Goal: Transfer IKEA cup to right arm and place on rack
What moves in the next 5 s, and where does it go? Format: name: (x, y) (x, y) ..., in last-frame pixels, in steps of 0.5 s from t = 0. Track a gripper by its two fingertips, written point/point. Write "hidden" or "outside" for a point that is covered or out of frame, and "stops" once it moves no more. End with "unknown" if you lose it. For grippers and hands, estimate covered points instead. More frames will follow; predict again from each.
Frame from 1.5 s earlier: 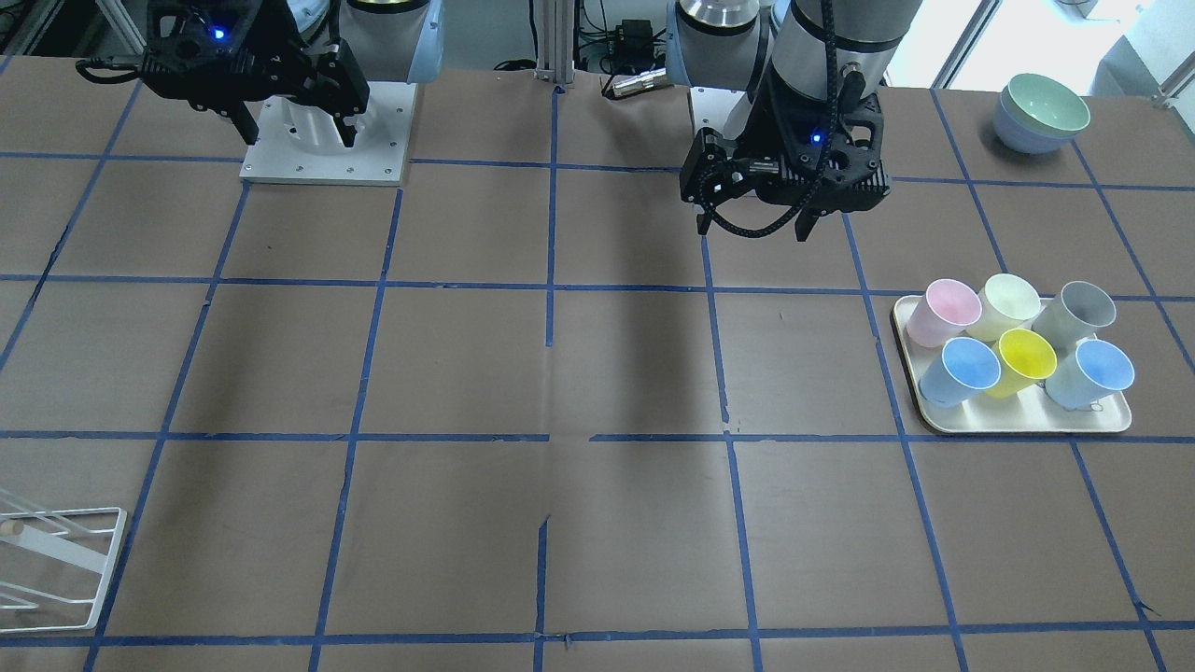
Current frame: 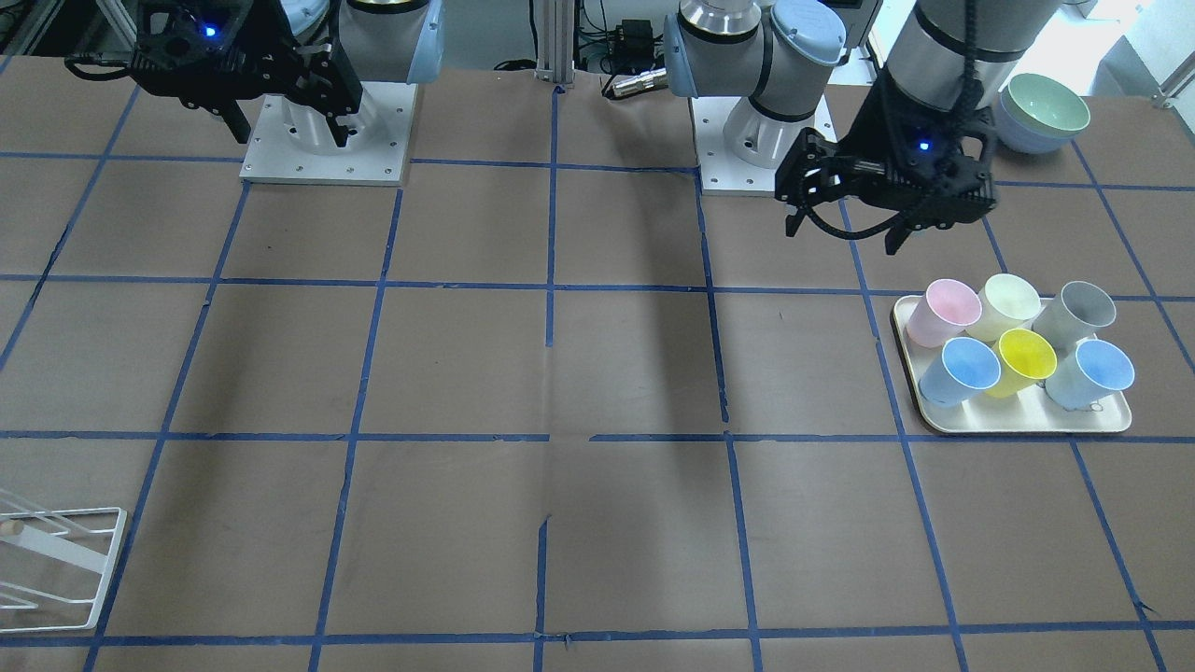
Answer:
yellow cup: (1021, 362) (1021, 362) (1021, 362) (1021, 362) (1021, 362) (1020, 362) (1020, 362) (1019, 360) (1019, 358) (1022, 342) (1032, 298)
robot's left gripper: (878, 247)/(788, 231) (1019, 275)/(932, 244) (1115, 319)/(1037, 276) (1123, 369)/(1059, 319) (1104, 396)/(1051, 345) (1089, 405)/(1040, 355) (1077, 409)/(1030, 359) (1059, 401)/(1030, 369) (1041, 383)/(1040, 382) (1058, 361)/(1057, 359) (1069, 319)/(1067, 318)
robot's right gripper: (342, 142)/(253, 139) (342, 144)/(252, 141) (336, 160)/(245, 156) (335, 174)/(243, 170) (336, 170)/(245, 166) (336, 169)/(245, 166) (336, 170)/(245, 167) (336, 170)/(245, 167) stops

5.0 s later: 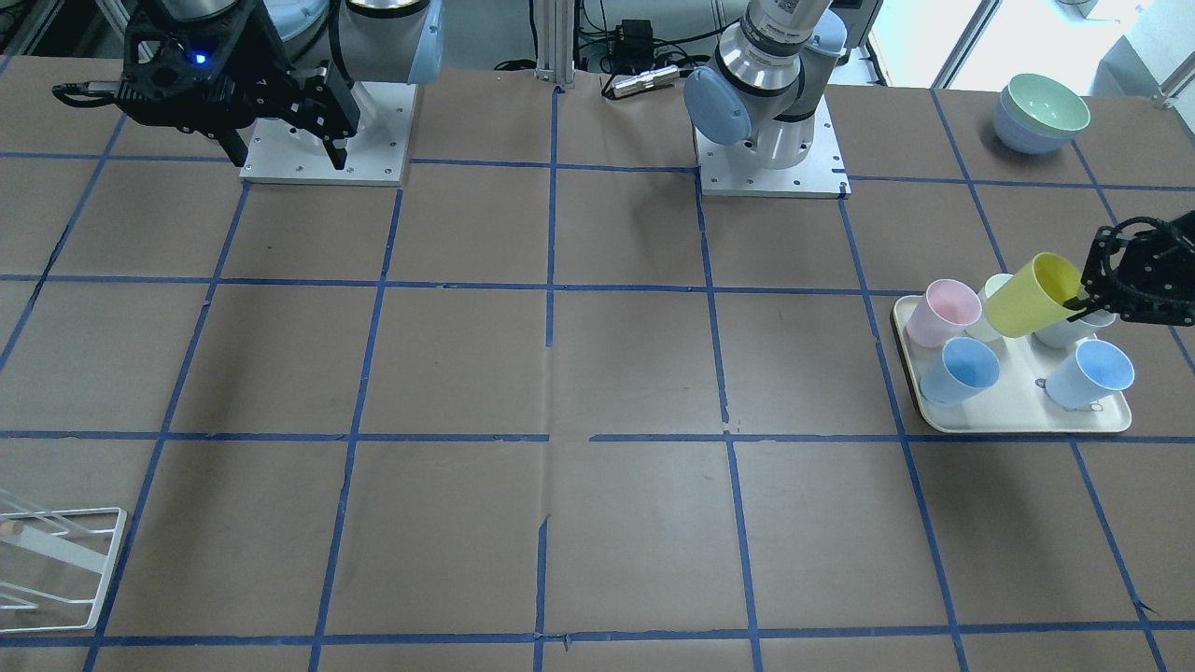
yellow cup: (1033, 295) (885, 251) (744, 198) (617, 126) (547, 81) (521, 64) (506, 60) (503, 60) stops
robot's left gripper: (1062, 316)/(1060, 314) (922, 276)/(921, 274) (753, 229)/(753, 227) (617, 165)/(617, 162) (551, 114)/(551, 110) (528, 102)/(528, 99) stops
robot's right gripper: (342, 163)/(252, 161) (398, 150)/(320, 169) (426, 85)/(388, 145) (378, 82)/(390, 148) (378, 78)/(400, 150) (382, 38)/(409, 133) (415, 52)/(435, 146) (440, 56)/(458, 139) (452, 45)/(468, 124) (470, 46)/(481, 110) (474, 51)/(482, 105)

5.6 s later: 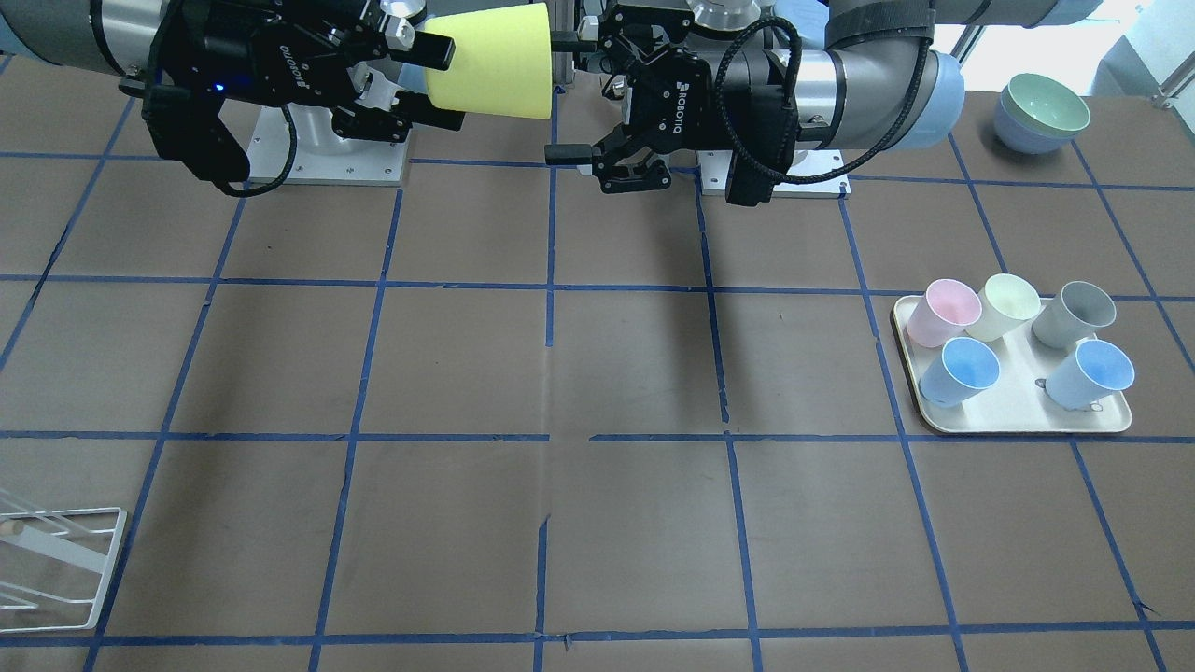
yellow cup: (489, 62) (419, 104) (348, 146) (252, 196) (128, 255) (73, 313) (37, 370) (0, 427) (5, 445) (10, 462) (16, 474)
robot's left gripper: (538, 142)/(537, 49) (561, 160)/(548, 59) (638, 225)/(590, 155) (758, 255)/(684, 221) (845, 267)/(759, 249) (877, 289)/(787, 279) (867, 279)/(778, 282) (857, 262)/(766, 263) (859, 265)/(768, 266) (861, 277)/(769, 279) (862, 275)/(770, 276)
robot's right gripper: (454, 60)/(465, 114) (354, 93)/(377, 146) (293, 149)/(292, 187) (254, 183)/(217, 211) (146, 240)/(85, 263) (61, 325)/outside (3, 391)/outside outside outside (4, 458)/outside (21, 473)/outside

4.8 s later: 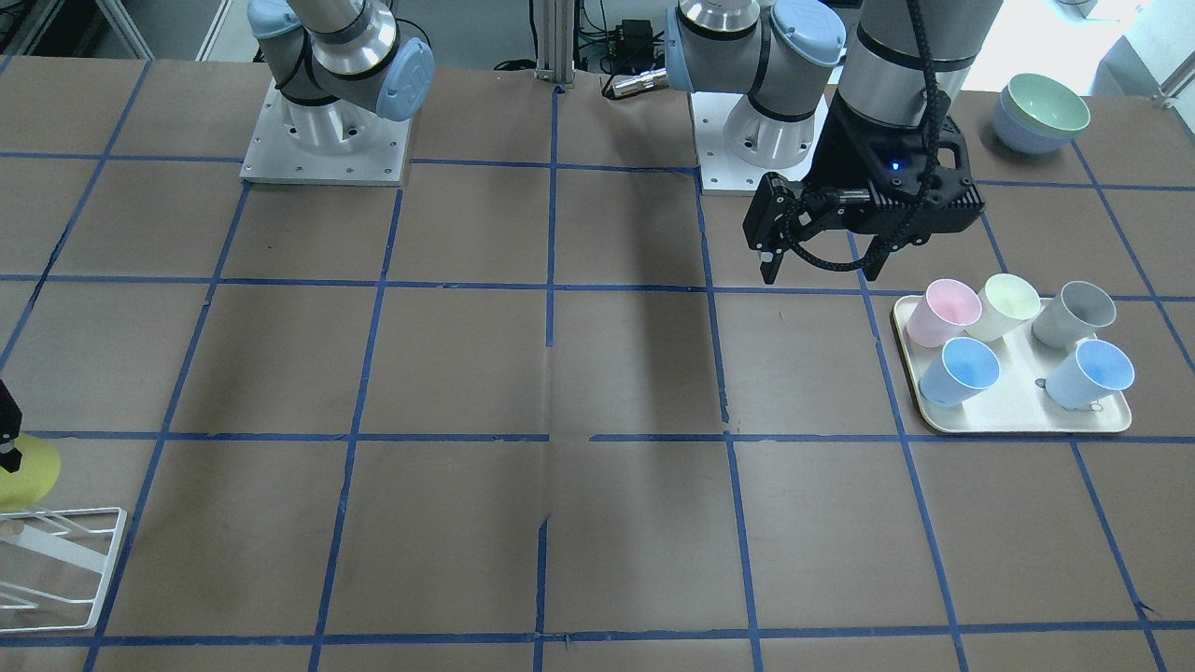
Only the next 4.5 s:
robot's right gripper: (15, 465)/outside (25, 476)/outside (33, 476)/outside (26, 438)/outside (70, 291)/outside (174, 195)/(79, 197) (225, 157)/(128, 150) (293, 171)/(200, 165) (328, 183)/(238, 180) (325, 196)/(234, 193)

